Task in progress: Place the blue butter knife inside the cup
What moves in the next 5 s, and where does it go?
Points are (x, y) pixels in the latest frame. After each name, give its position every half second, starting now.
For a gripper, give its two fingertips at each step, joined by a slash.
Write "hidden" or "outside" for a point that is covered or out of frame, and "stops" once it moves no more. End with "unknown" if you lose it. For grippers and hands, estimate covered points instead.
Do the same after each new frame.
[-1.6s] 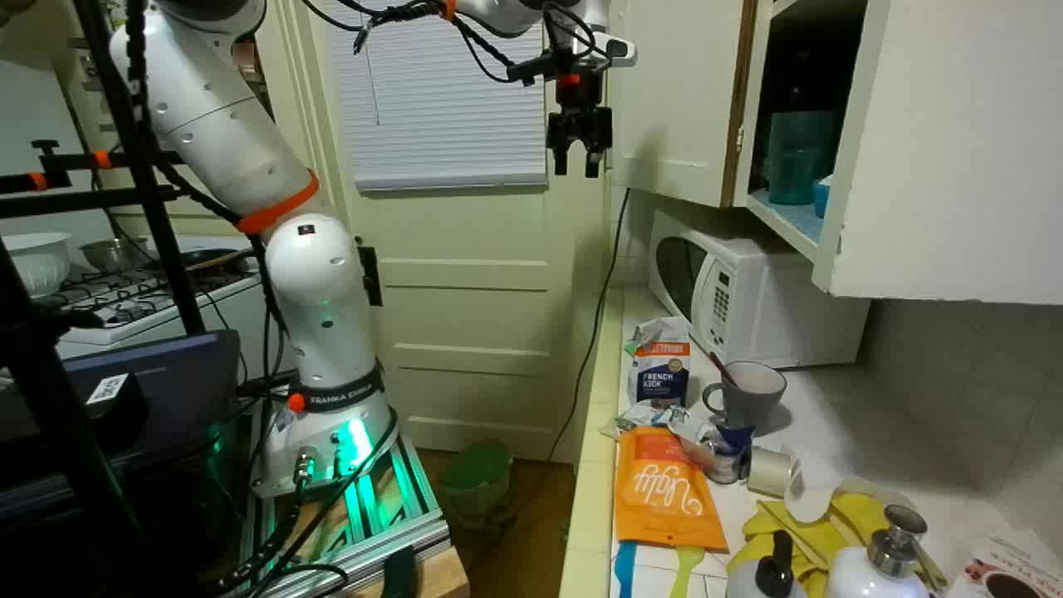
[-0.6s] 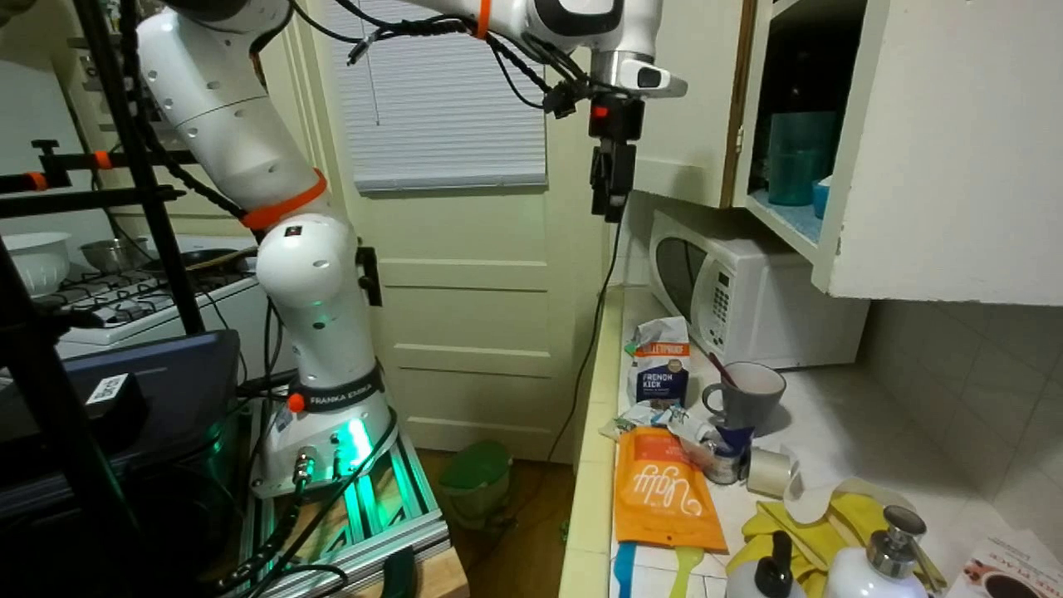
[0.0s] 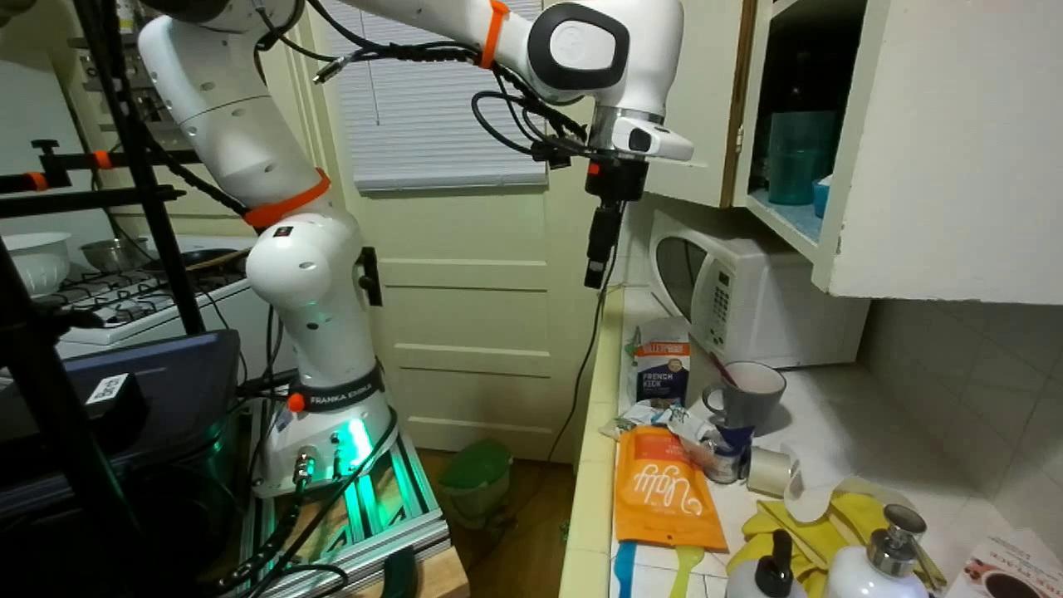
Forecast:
gripper: (593, 288)/(597, 273) (580, 288)/(607, 275) (536, 404)/(595, 381) (544, 473)/(618, 455) (569, 517)/(649, 501) outside outside (593, 596)/(666, 568) outside outside outside/(680, 596)

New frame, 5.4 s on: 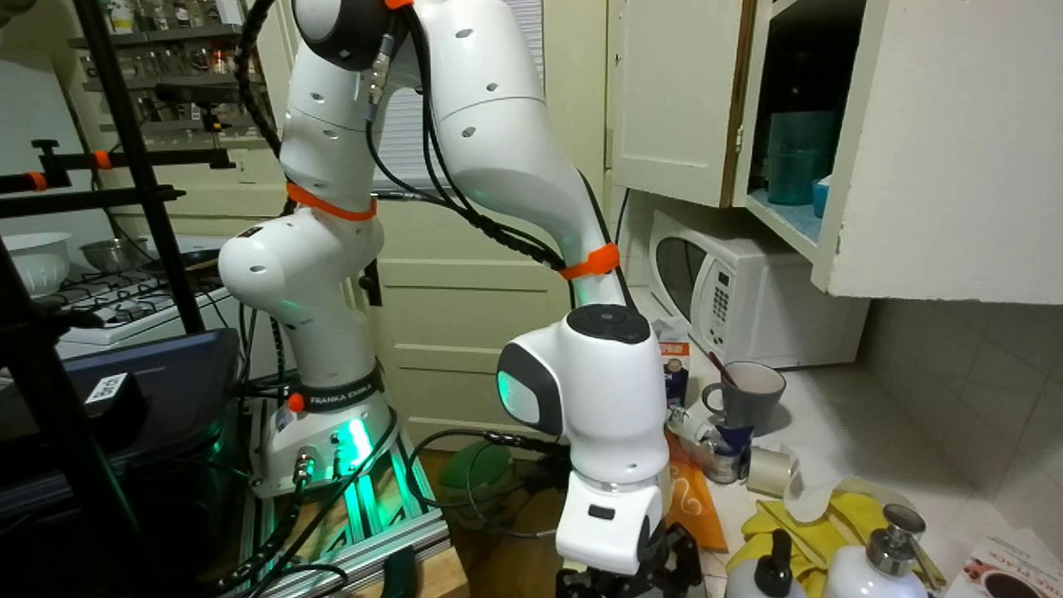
gripper: outside outside outside outside outside outside/(692, 594) outside outside outside outside outside

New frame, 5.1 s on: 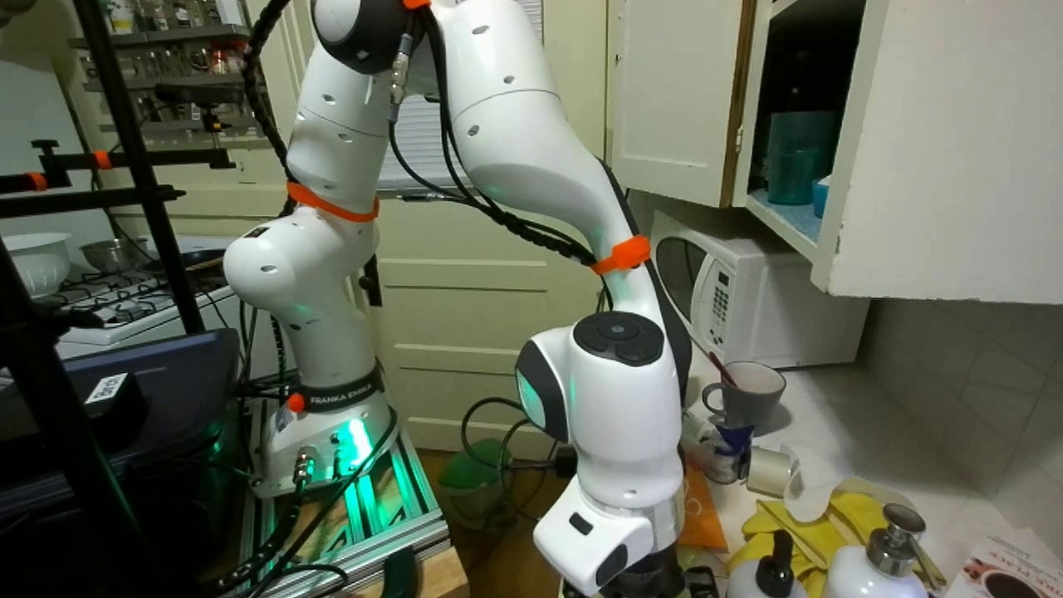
blue butter knife: hidden hidden hidden hidden hidden hidden (737, 417) (743, 328) (724, 289) (716, 297) (722, 305)
gripper: outside outside outside outside outside (772, 492)/(791, 476) (758, 461)/(775, 445) (775, 312)/(781, 299) (739, 256)/(741, 247) (725, 258)/(727, 250) (731, 276)/(731, 268)

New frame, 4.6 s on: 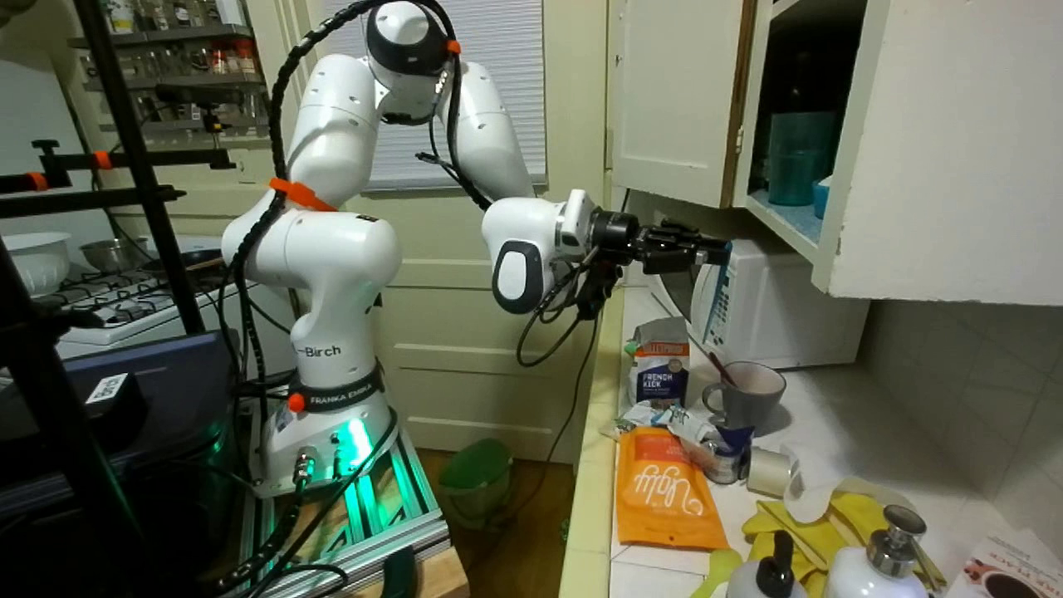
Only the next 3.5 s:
blue butter knife: (714, 299) (724, 307) (734, 314) (746, 324) (759, 346) (753, 377) (733, 383) (731, 384)
gripper: (727, 260)/(728, 252) (733, 275)/(733, 267) (742, 266)/(741, 260) (753, 290)/(753, 285) (775, 299)/(773, 293) (774, 309)/(769, 294) (741, 297)/(736, 266) (706, 276)/(691, 244)

